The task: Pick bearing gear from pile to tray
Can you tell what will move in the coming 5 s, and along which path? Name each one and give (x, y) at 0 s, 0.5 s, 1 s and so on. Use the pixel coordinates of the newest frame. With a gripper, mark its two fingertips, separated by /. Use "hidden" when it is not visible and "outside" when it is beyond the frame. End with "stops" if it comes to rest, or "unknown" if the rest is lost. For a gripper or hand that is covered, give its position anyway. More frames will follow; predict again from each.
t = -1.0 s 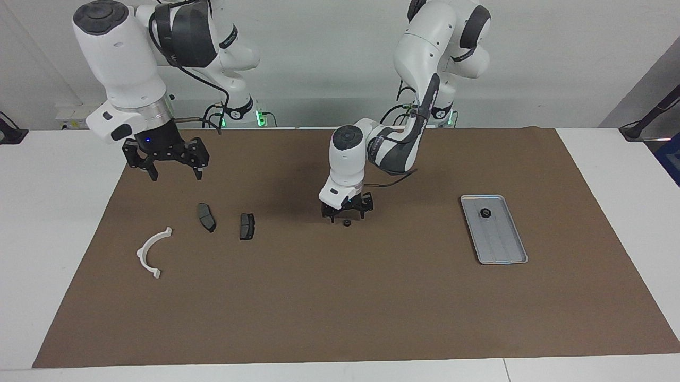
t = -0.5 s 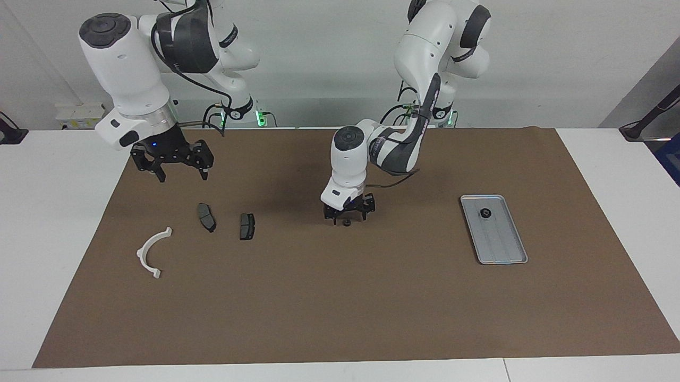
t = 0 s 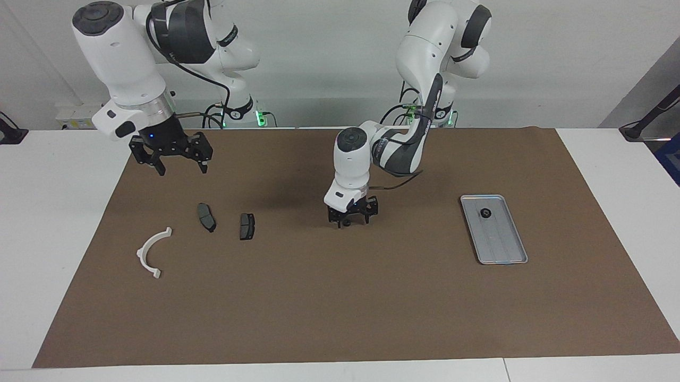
small black bearing gear: (346, 223) (346, 223) (349, 225) (383, 225) (470, 212) (520, 227) (512, 246) (503, 247) stops
robot's left gripper: (339, 227)/(365, 223) (344, 228)/(355, 226) (348, 229)/(355, 228) (374, 229)/(381, 228) (471, 209)/(480, 209) (531, 226)/(540, 226) (510, 252)/(518, 253) (500, 251)/(507, 252) (498, 250)/(507, 251) (488, 245)/(518, 248) (508, 215)/(541, 212)
robot's right gripper: (165, 172)/(203, 170) (163, 166)/(202, 164) (163, 165)/(202, 163) (166, 160)/(204, 158) (160, 159)/(199, 157) stops

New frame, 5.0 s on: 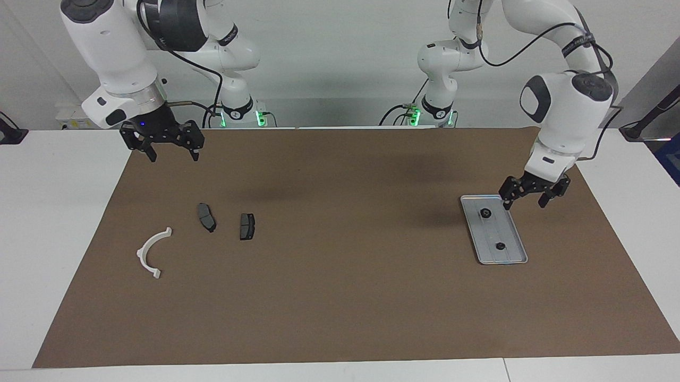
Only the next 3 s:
robot's left gripper: (508, 210)/(541, 207) (503, 169)/(540, 168) (504, 178)/(540, 176) (505, 158)/(541, 156) (505, 150)/(541, 147) (507, 145)/(542, 142) (508, 143)/(543, 140)

